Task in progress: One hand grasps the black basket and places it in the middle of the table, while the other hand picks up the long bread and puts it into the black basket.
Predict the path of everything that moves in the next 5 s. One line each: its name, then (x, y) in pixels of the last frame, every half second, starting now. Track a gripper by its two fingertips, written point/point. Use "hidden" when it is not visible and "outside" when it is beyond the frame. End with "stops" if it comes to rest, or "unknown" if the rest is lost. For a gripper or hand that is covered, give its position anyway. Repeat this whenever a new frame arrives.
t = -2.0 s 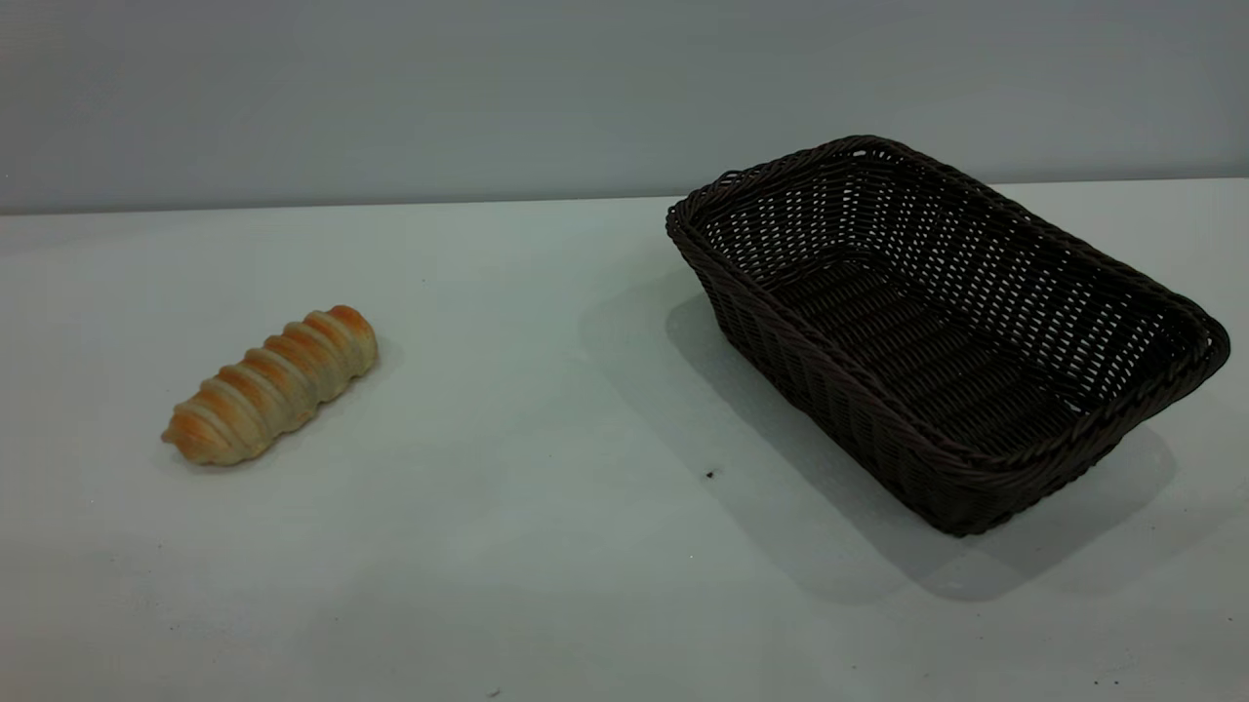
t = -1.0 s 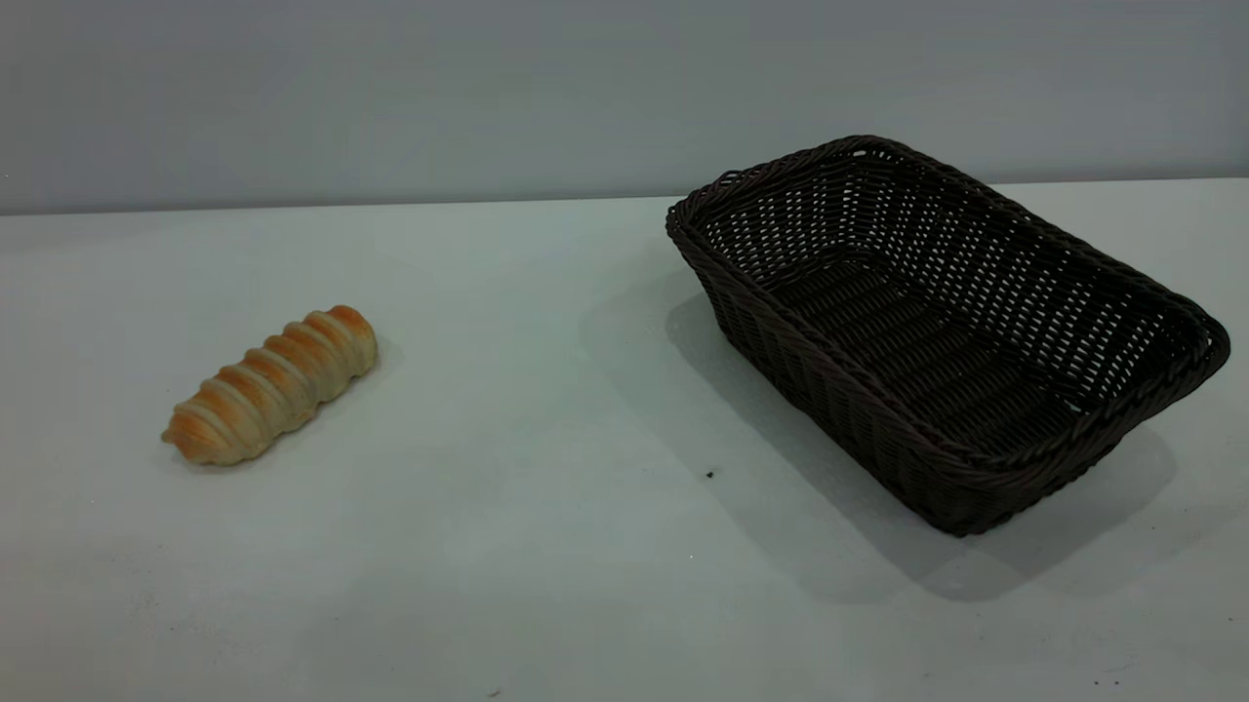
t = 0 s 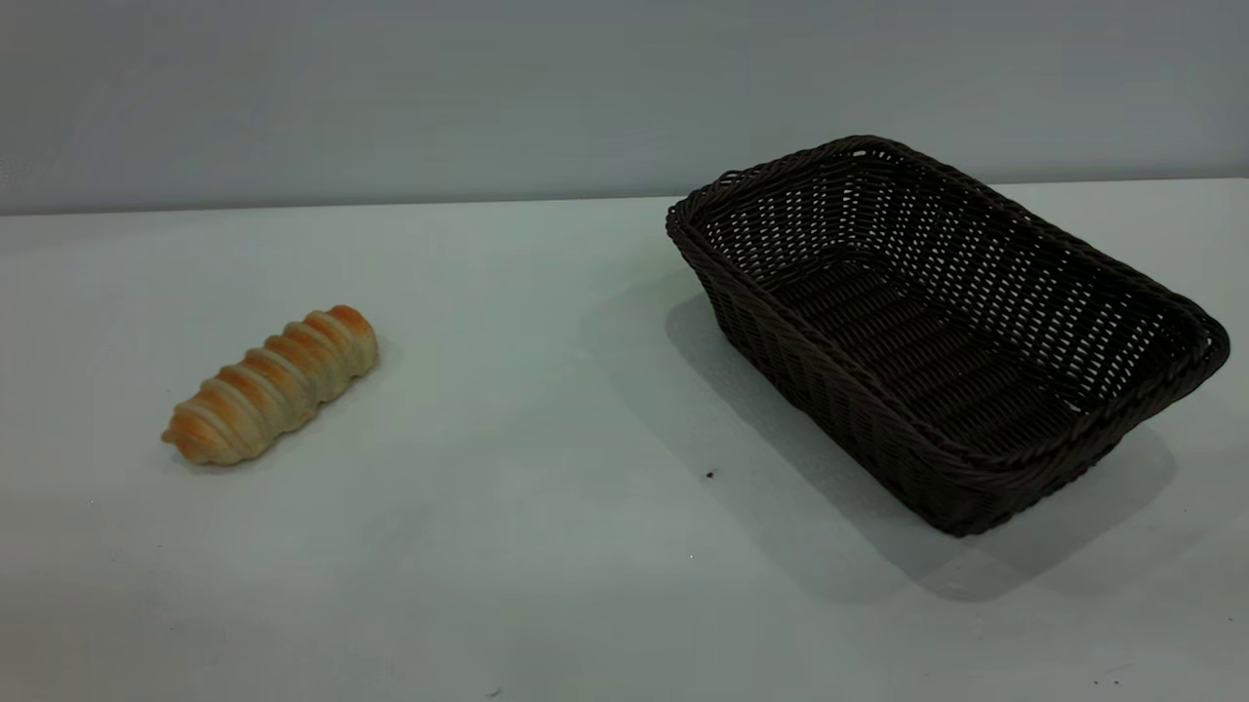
black wicker basket: (943, 333) (943, 333) (943, 333) (943, 333) (858, 344) (771, 354) (688, 362) (639, 365) stops
robot's left gripper: outside outside outside outside outside outside outside outside outside (70, 269)/(152, 277) (222, 370)/(288, 381)
robot's right gripper: outside outside (1131, 381)/(1238, 440) (1075, 377)/(1157, 447) (1060, 452)/(1098, 489) (1050, 412)/(1063, 421) (860, 364)/(872, 367) (837, 365)/(858, 370) (899, 211)/(974, 210) (1163, 63)/(1231, 67) outside

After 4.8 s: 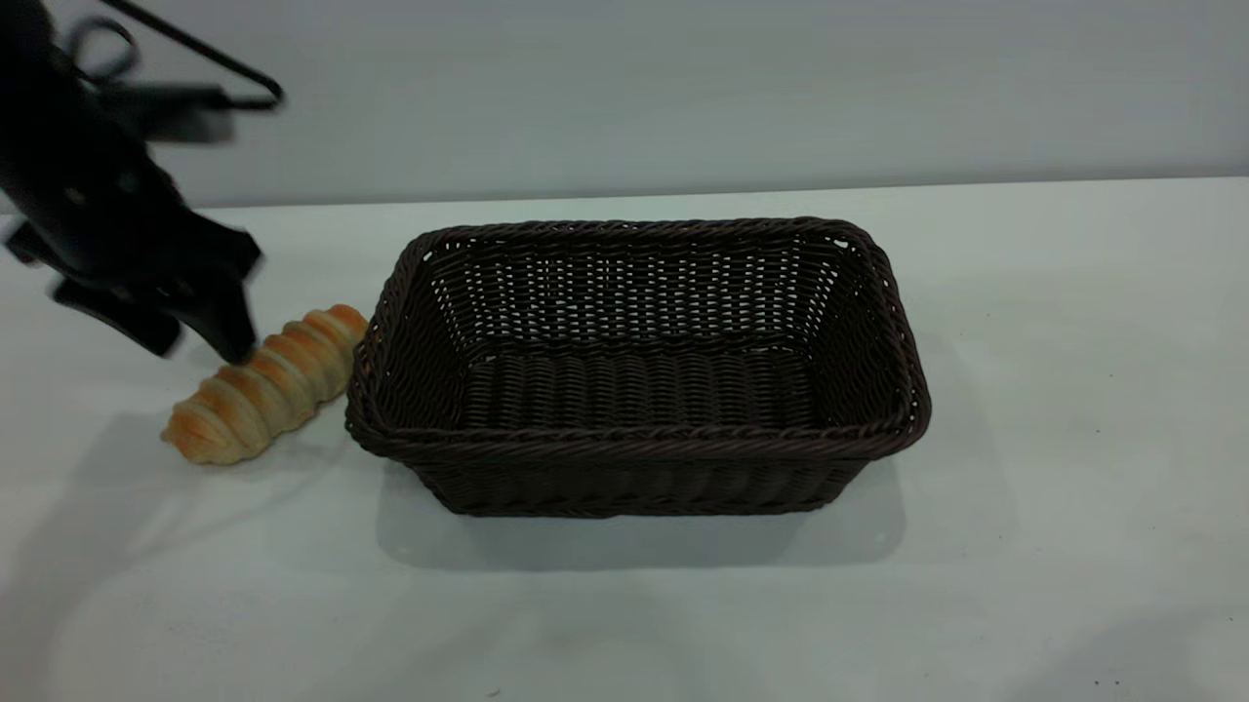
long striped bread: (271, 386) (255, 365) (243, 310) (374, 206) (669, 319) (668, 359) (668, 400) stops
robot's left gripper: (167, 335)/(238, 344) (241, 389)/(278, 398) (219, 323)/(227, 326) (344, 128)/(351, 133) (640, 332)/(645, 338) (599, 273)/(645, 332) outside outside outside outside outside

